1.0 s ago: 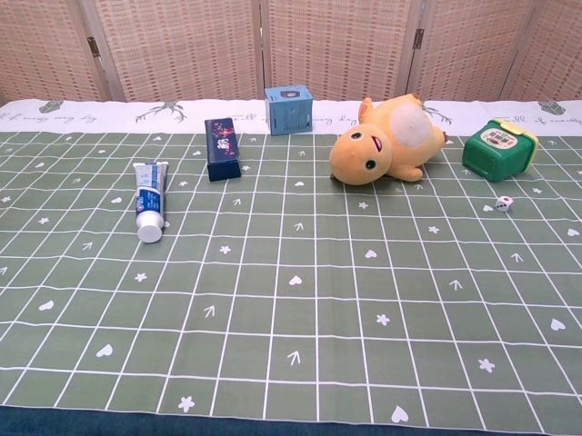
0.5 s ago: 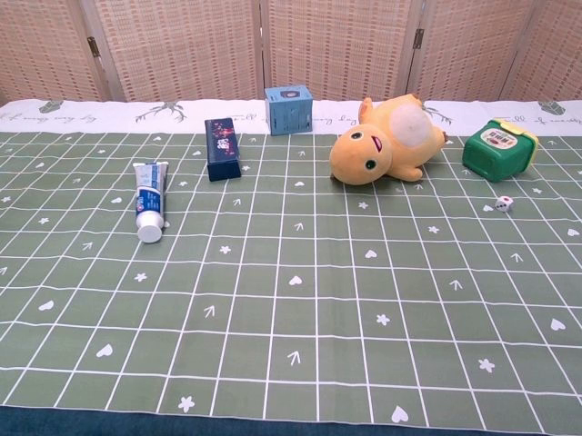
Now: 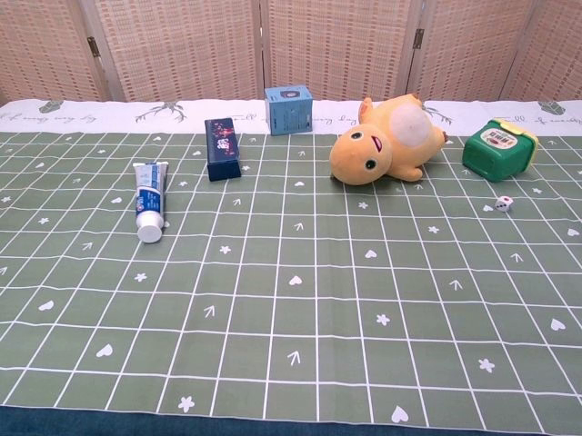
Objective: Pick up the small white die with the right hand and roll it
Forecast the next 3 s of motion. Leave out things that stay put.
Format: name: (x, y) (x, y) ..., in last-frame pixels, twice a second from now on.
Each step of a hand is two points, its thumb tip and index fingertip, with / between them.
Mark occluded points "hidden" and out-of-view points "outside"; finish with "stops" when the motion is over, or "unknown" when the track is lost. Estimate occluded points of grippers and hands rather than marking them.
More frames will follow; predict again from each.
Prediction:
small white die: (504, 203) (504, 203) (504, 203) (504, 203) (489, 189) (421, 157) (364, 192)
right robot hand: outside (526, 200)/(503, 170) (506, 208)/(492, 191) (504, 210)/(496, 200) (490, 197)/(482, 185) (450, 148)/(432, 120) (487, 121)/(456, 45)

